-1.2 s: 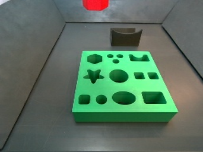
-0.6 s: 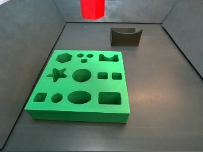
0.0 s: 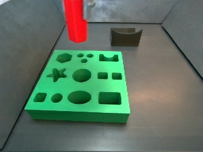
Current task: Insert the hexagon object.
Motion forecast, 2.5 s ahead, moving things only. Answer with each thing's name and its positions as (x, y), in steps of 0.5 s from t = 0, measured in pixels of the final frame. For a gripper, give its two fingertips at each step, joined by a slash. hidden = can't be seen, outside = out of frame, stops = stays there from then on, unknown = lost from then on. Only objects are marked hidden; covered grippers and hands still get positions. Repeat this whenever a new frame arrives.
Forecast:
red hexagonal peg: (76, 19) (59, 39) (58, 44) (62, 42) (58, 45) (65, 51)
green shape board: (81, 86) (81, 86) (81, 86) (81, 86) (81, 88) (87, 92)
robot gripper: (65, 13)/(86, 19) (51, 35)/(66, 41) (50, 40)/(66, 46) (54, 38)/(70, 44) (50, 41)/(66, 47) (57, 49)/(73, 54)

